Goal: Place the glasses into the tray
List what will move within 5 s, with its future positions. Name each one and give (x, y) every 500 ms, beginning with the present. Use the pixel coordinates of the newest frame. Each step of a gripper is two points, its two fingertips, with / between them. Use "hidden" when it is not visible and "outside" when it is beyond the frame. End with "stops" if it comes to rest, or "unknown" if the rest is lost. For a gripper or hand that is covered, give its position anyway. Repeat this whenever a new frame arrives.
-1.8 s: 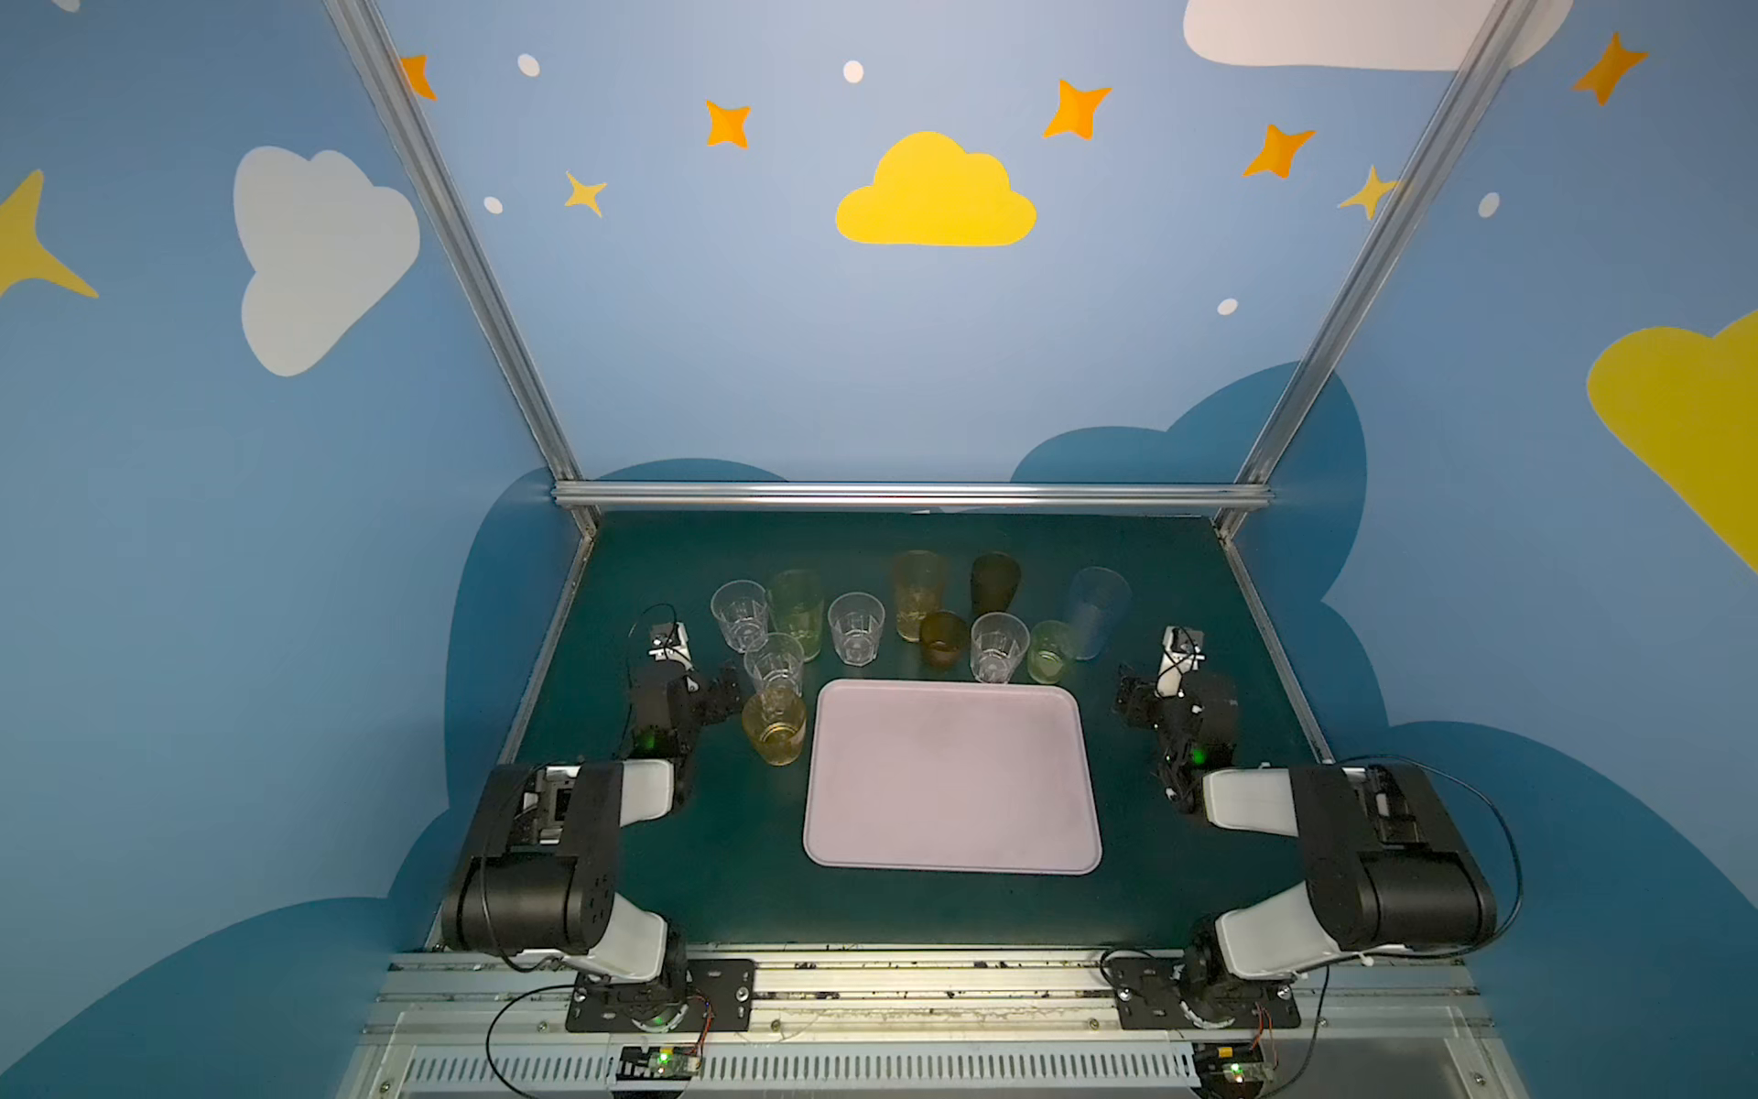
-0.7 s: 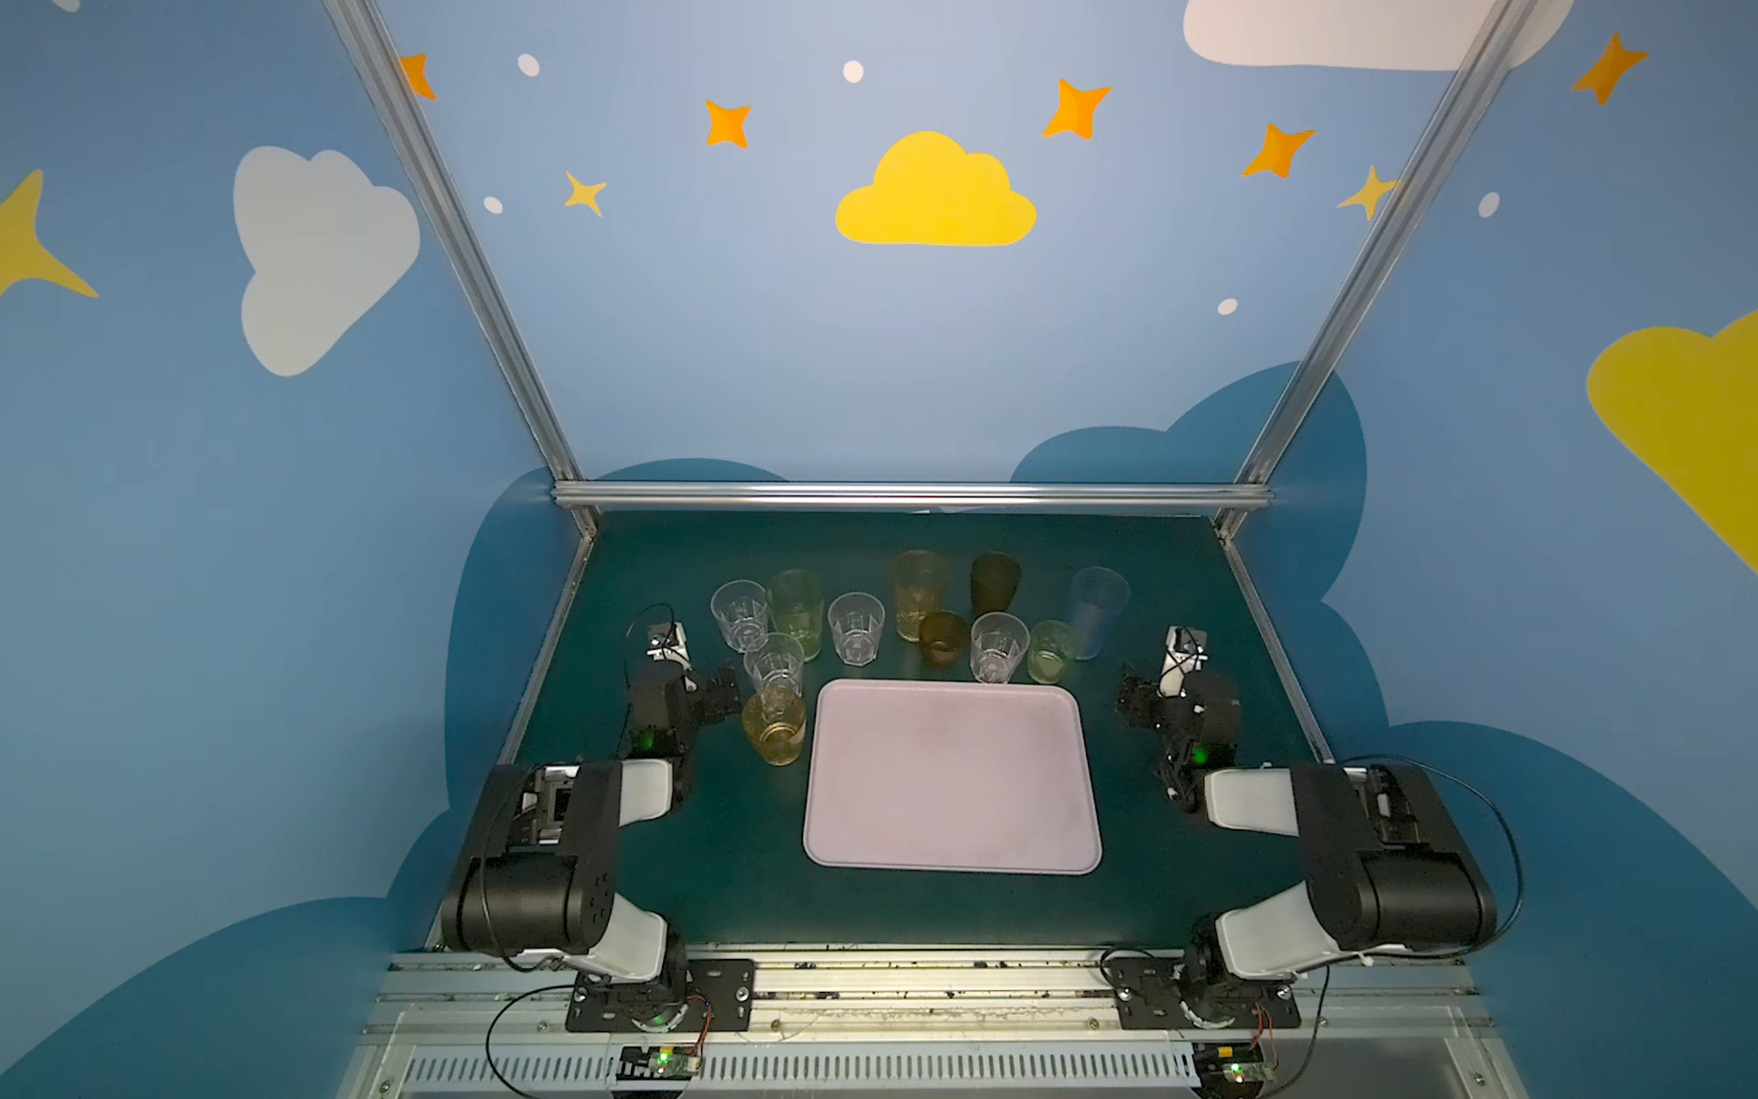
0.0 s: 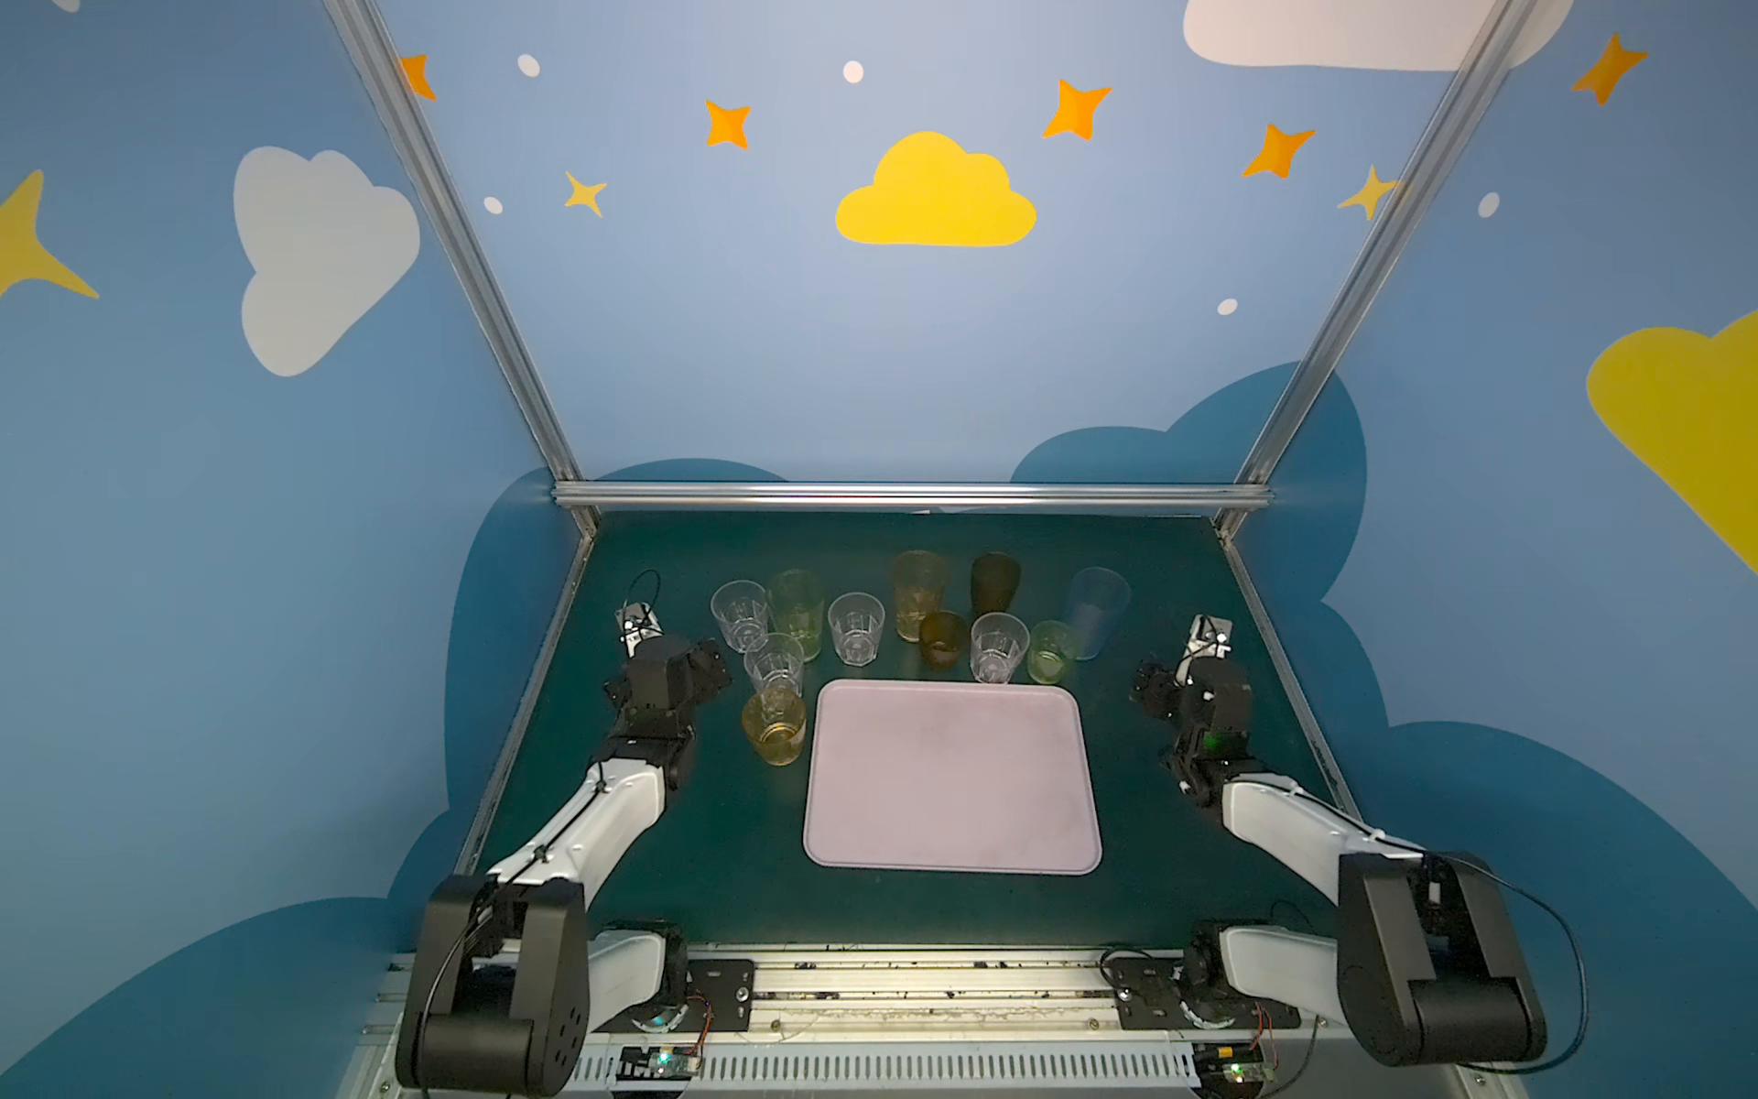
amber glass: (775, 725) (775, 725) (775, 725) (775, 725) (775, 725) (775, 725) (777, 722) (781, 717) (796, 727) (827, 772) (835, 789)
robot's left gripper: (637, 663)/(705, 642) (630, 670)/(702, 640) (672, 671)/(740, 642) (704, 708)/(766, 683) (725, 723)/(765, 707) (726, 727)/(750, 716) (741, 731)/(752, 726) (746, 732)/(747, 732) (763, 728)/(764, 728) (797, 770)/(798, 770) (808, 784)/(808, 784)
robot's right gripper: (1151, 654)/(1210, 667) (1170, 669)/(1228, 695) (1135, 700)/(1191, 724) (1101, 725)/(1146, 750) (1081, 704)/(1123, 727) (1070, 707)/(1112, 728) (1066, 710)/(1108, 731) (1064, 712)/(1106, 735) (1061, 707)/(1102, 730) (1063, 719)/(1104, 740) (1065, 723)/(1106, 745)

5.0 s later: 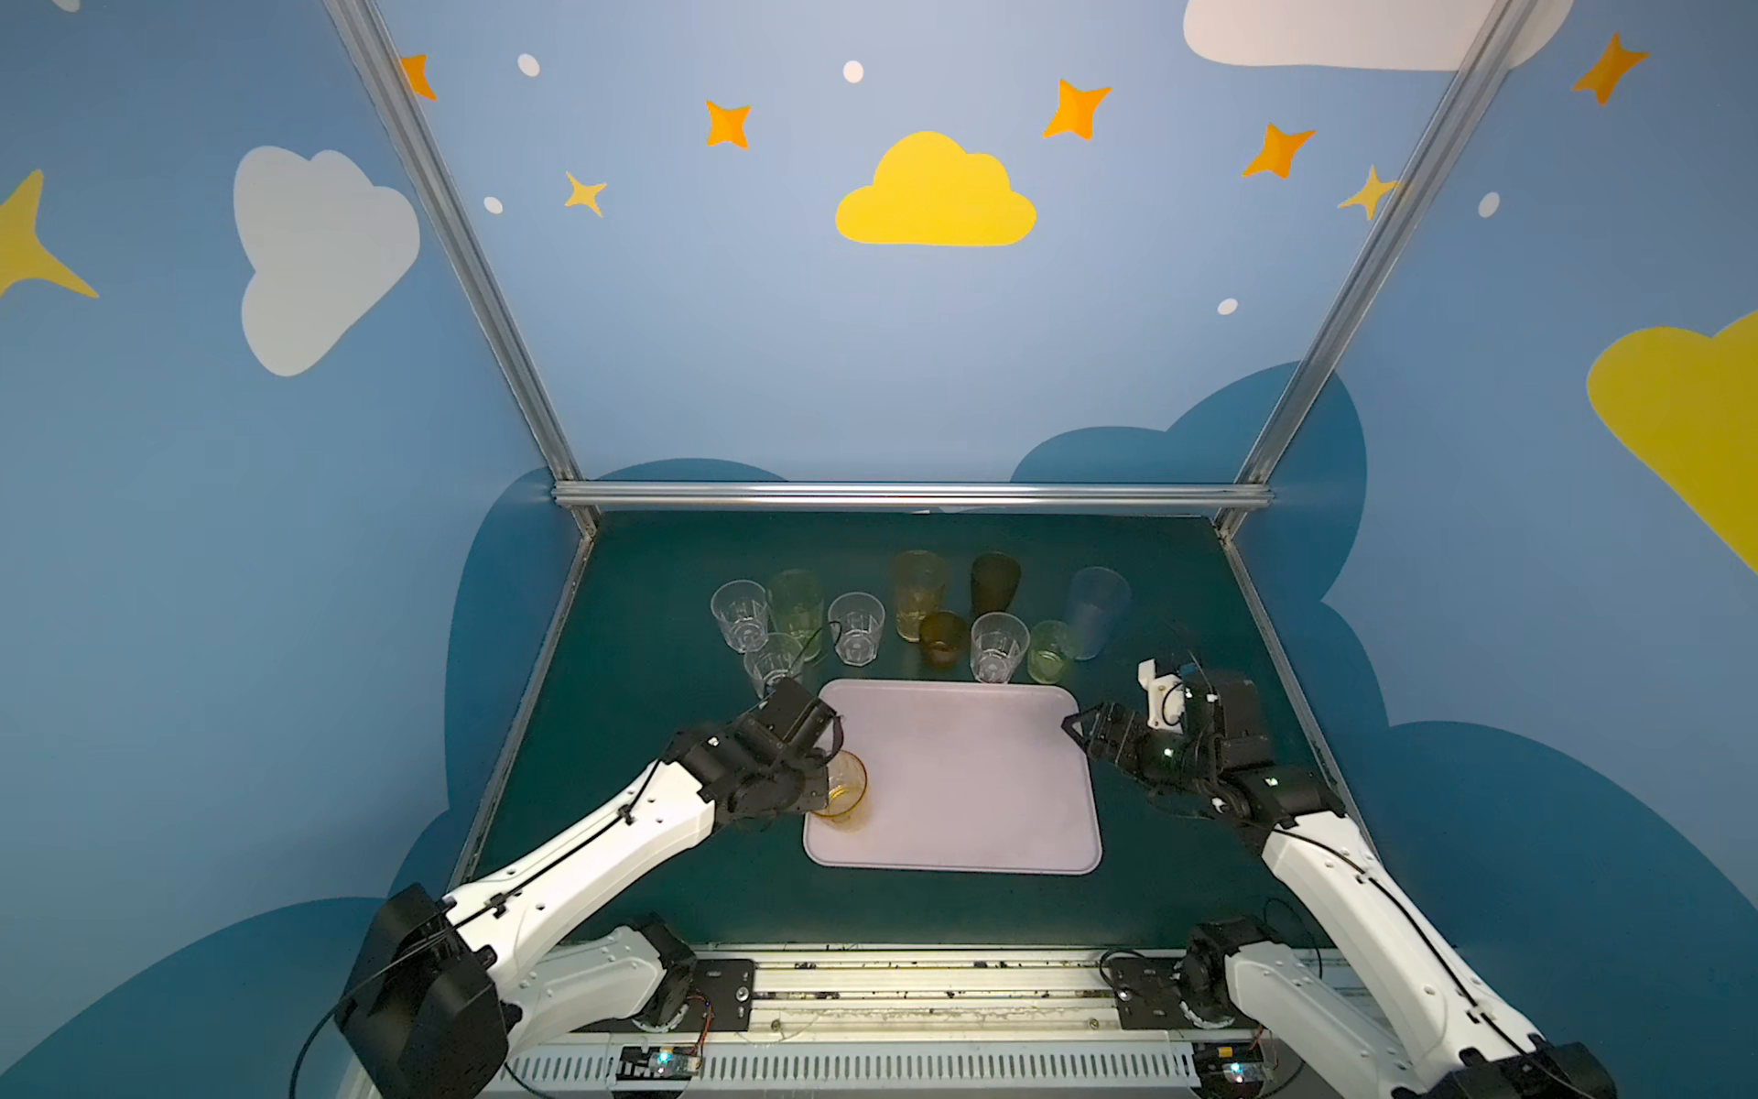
robot's left gripper: (808, 784)/(808, 784) (802, 795)/(813, 795) (767, 785)/(838, 779) (717, 762)/(788, 745) (689, 769)/(759, 746) (690, 765)/(759, 742) (701, 759)/(769, 739) stops
robot's right gripper: (1065, 723)/(1106, 745) (1064, 729)/(1104, 752) (1064, 729)/(1104, 753) (1048, 706)/(1088, 728) (974, 670)/(1019, 682) (958, 660)/(1004, 666) (973, 649)/(993, 648) (980, 646)/(996, 645) (974, 646)/(988, 645) stops

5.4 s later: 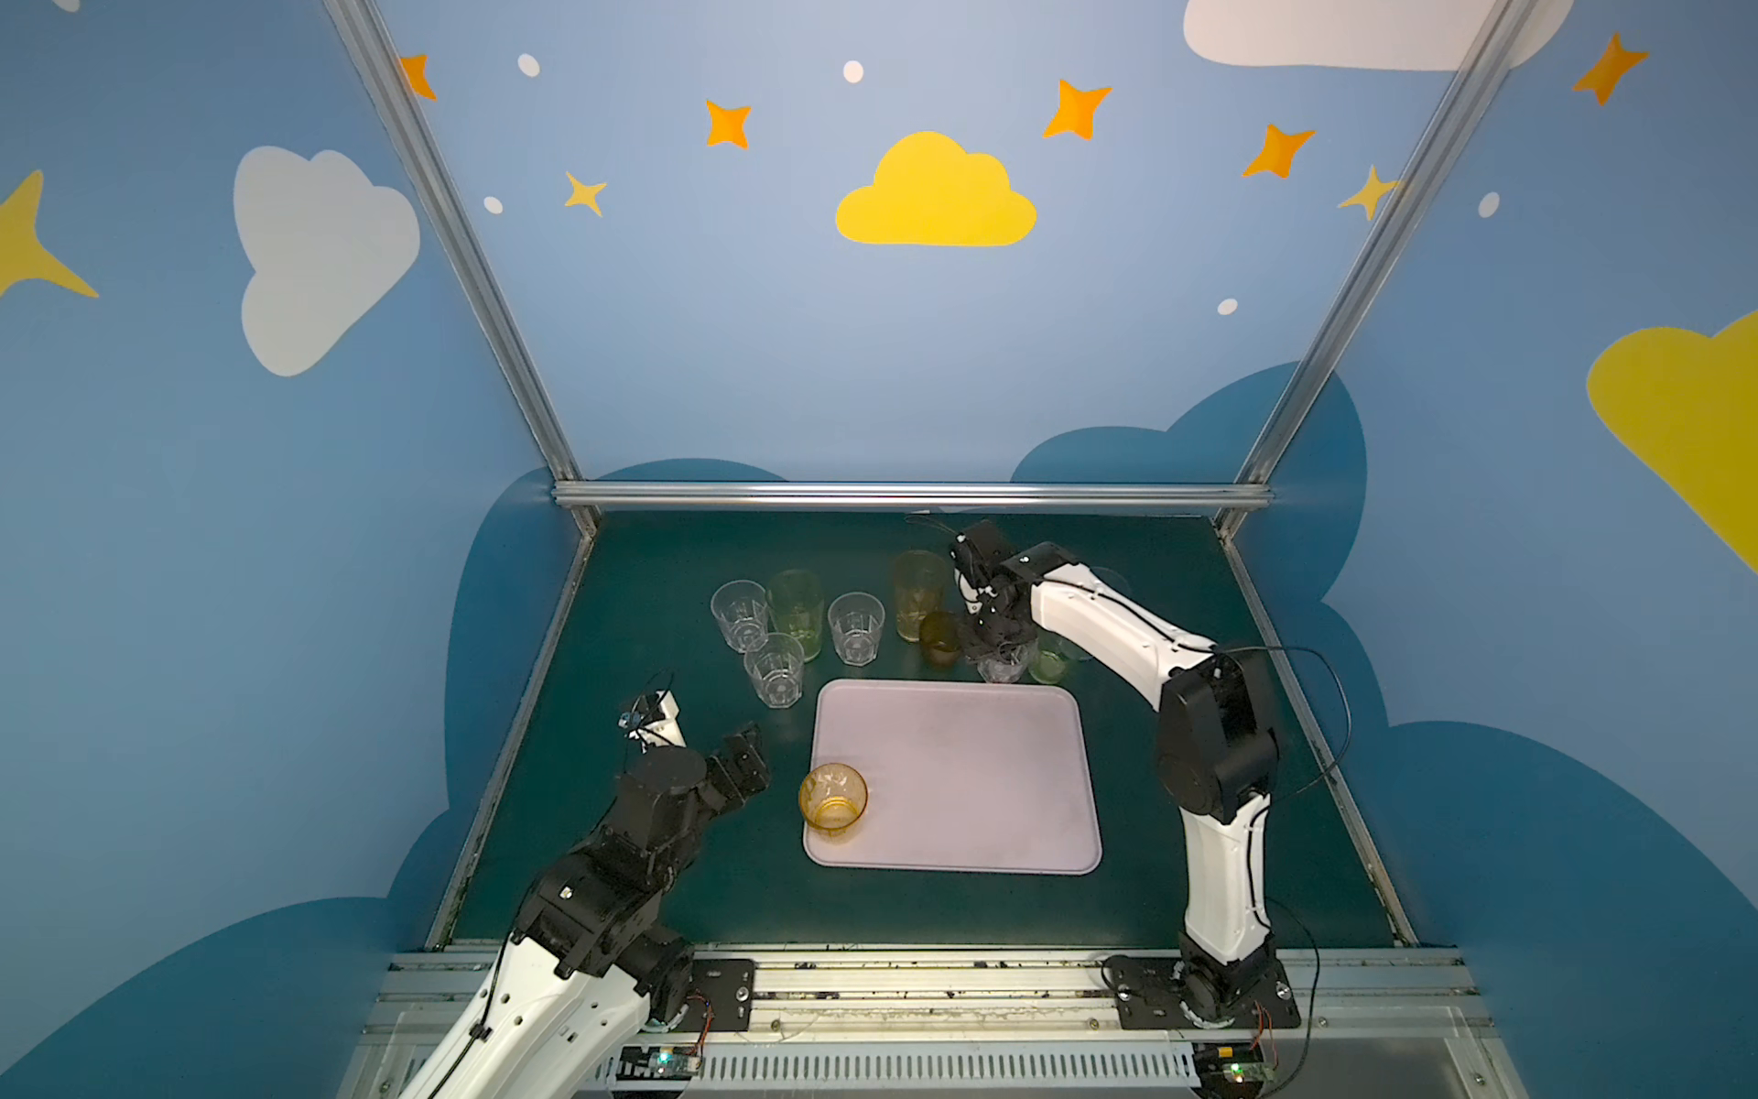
clear faceted glass: (1003, 651) (994, 648) (1000, 647) (1004, 660) (989, 705) (965, 744) (943, 771) (921, 797) stops
robot's right gripper: (977, 649)/(978, 649) (971, 645)/(972, 645) (978, 630)/(979, 630) (990, 661)/(991, 661) (978, 708)/(978, 707) (934, 752)/(934, 752) (898, 791)/(898, 790) (888, 819)/(889, 819) (874, 821)/(895, 808) (880, 803)/(920, 783) (920, 743)/(983, 726)

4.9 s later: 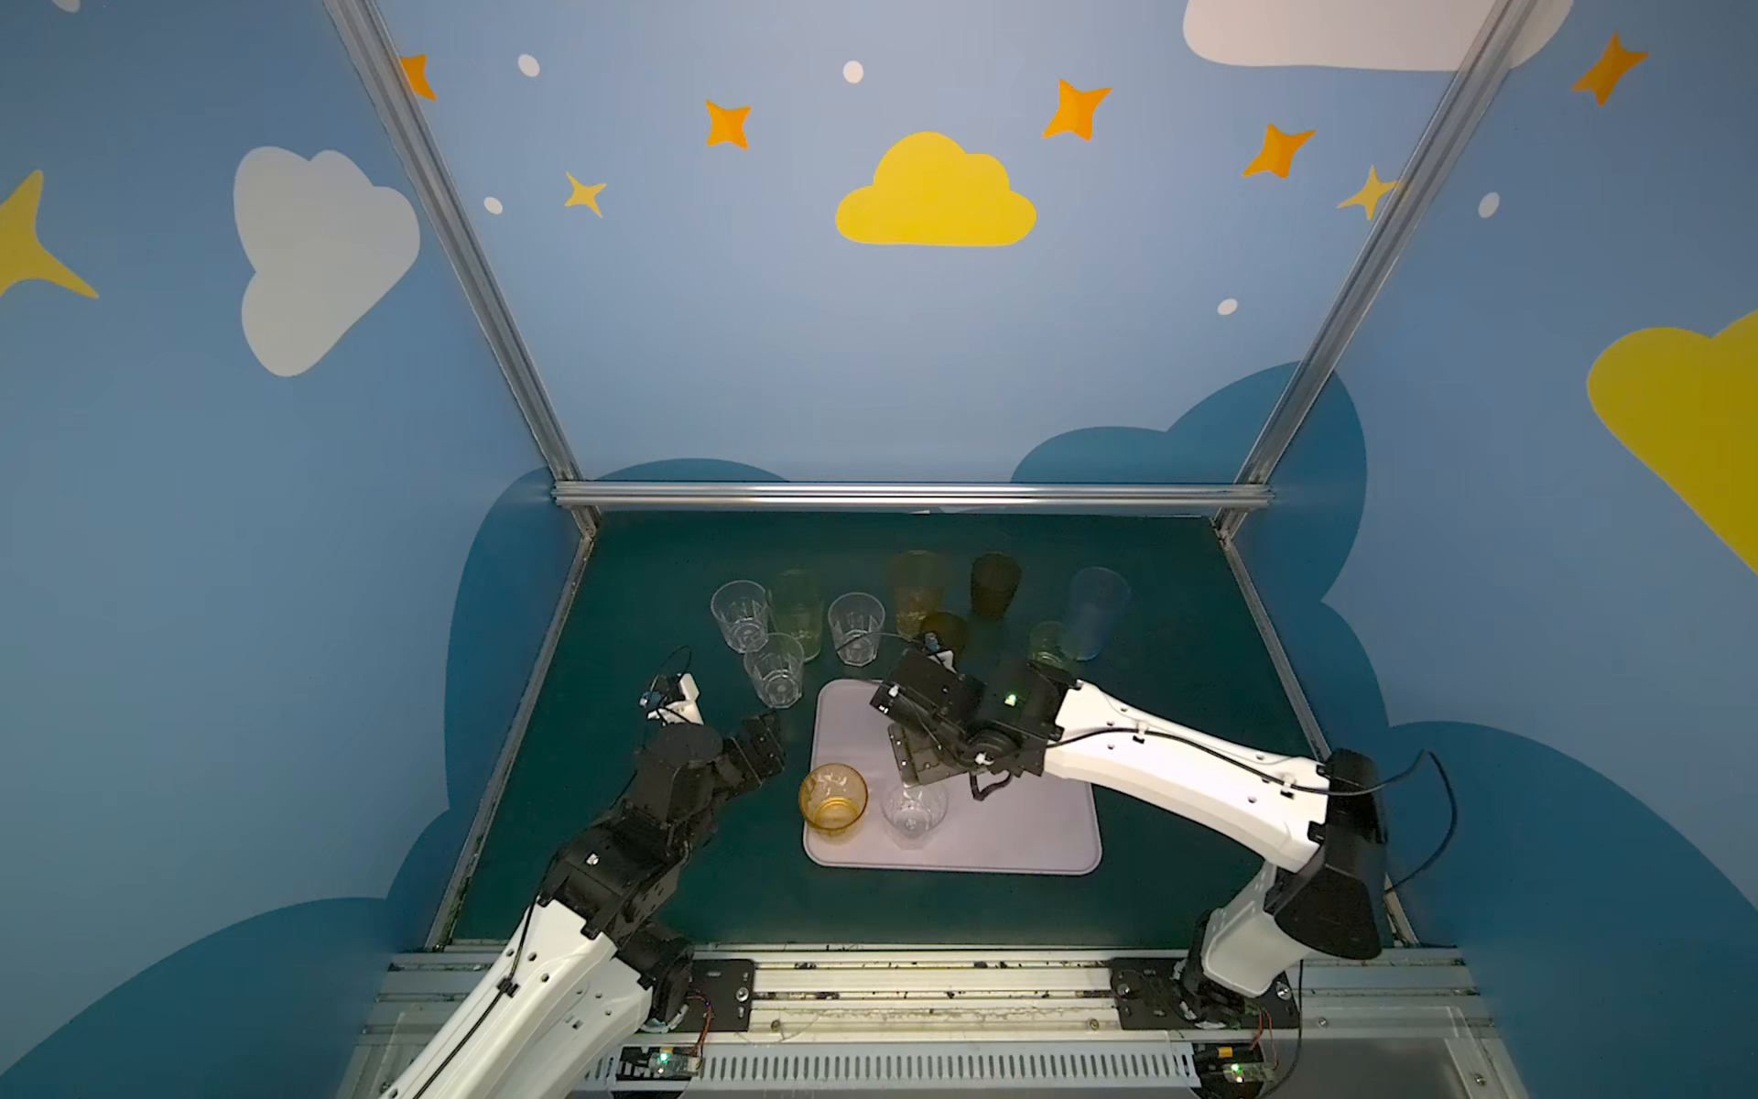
robot's left gripper: (712, 736)/(778, 717) (704, 698)/(772, 675) (684, 684)/(747, 652) (697, 686)/(757, 655) (710, 690)/(767, 660) (722, 681)/(770, 656) (734, 679)/(769, 662) (749, 669)/(768, 659) (755, 676)/(765, 671) stops
robot's right gripper: (907, 752)/(969, 733) (969, 722)/(1031, 711) (970, 694)/(1028, 686) (964, 674)/(1005, 680) (965, 673)/(1007, 679) stops

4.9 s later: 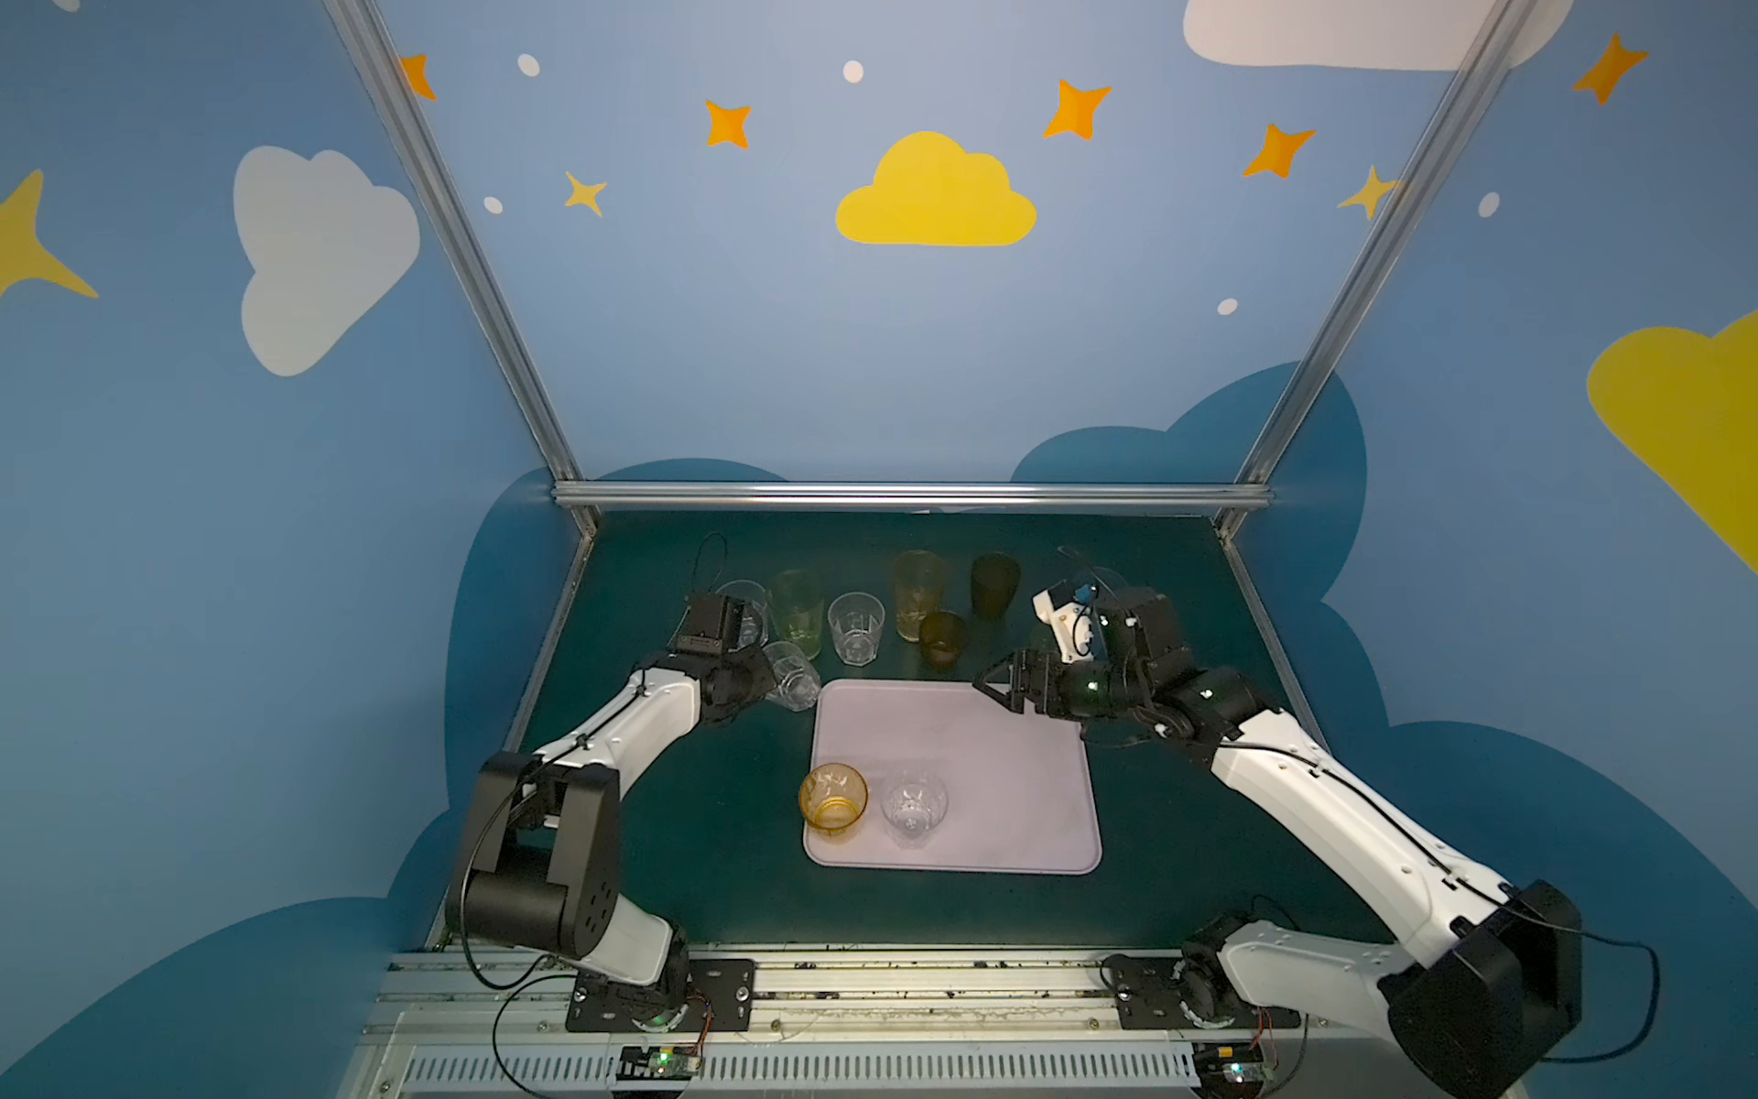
clear faceted glass: (788, 676) (806, 677) (825, 687) (833, 707) (837, 720) (842, 734) stops
robot's left gripper: (759, 681)/(760, 680) (769, 677)/(770, 677) (794, 689)/(795, 689) (806, 700)/(807, 700) (808, 715)/(810, 715) (815, 728)/(816, 728) (817, 737)/(819, 737) (778, 724)/(825, 725) (722, 709)/(791, 694) (720, 723)/(785, 702) (736, 715)/(798, 696)
robot's right gripper: (976, 680)/(1018, 686) (976, 680)/(1018, 687) (985, 695)/(1027, 702) (995, 711)/(1038, 719) (997, 716)/(1041, 724) (997, 716)/(1041, 725) (995, 718)/(1040, 727) (996, 722)/(1041, 732) (1002, 719)/(1049, 729) (1029, 679)/(1085, 689) (1019, 652)/(1078, 662)

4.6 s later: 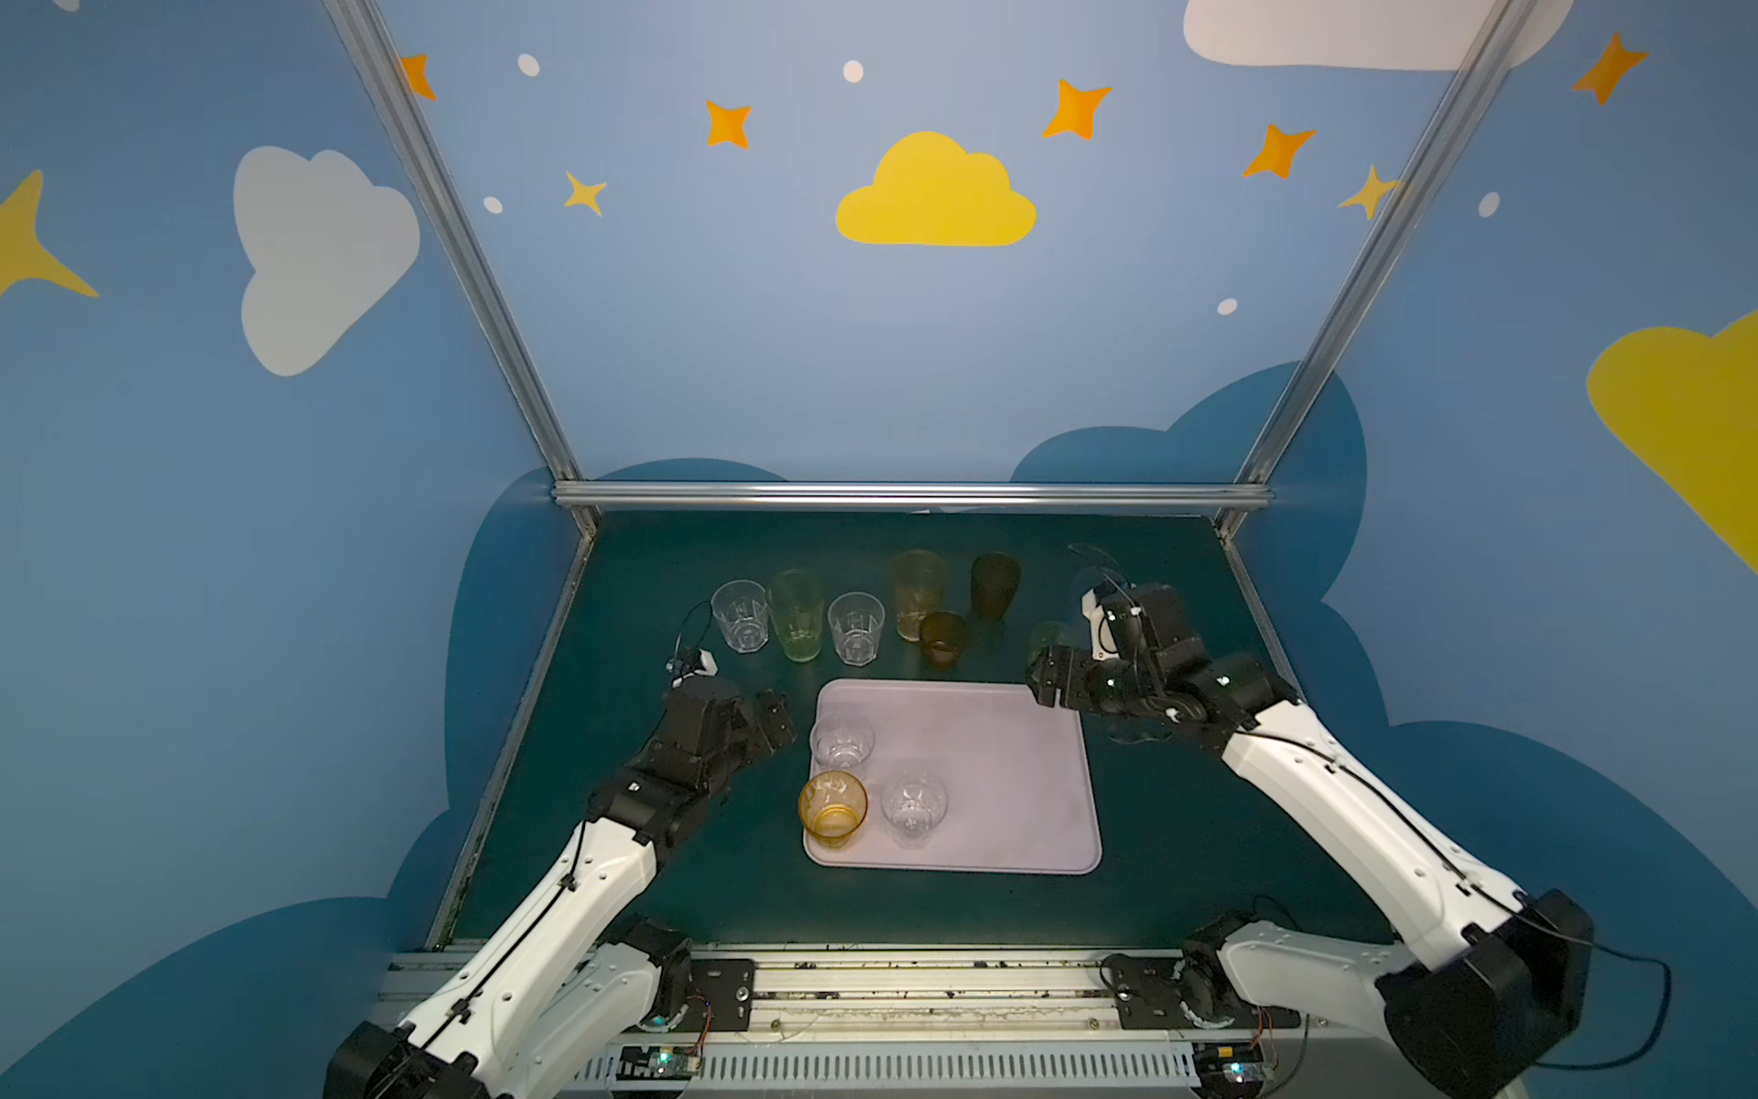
short green glass: (1049, 651) (1049, 651) (1049, 651) (1049, 651) (1049, 651) (1049, 651) (1049, 651) (1042, 649) (1018, 648) (981, 674) (948, 709)
robot's right gripper: (1027, 674)/(1085, 685) (1019, 641)/(1079, 651) (1014, 635)/(1058, 644) (1009, 645)/(1033, 648) (1015, 642)/(1032, 643) (1023, 644)/(1037, 644) (1028, 647)/(1029, 647) (1022, 644)/(1023, 644) (992, 644)/(993, 644) (961, 671)/(961, 671) (923, 710)/(923, 710)

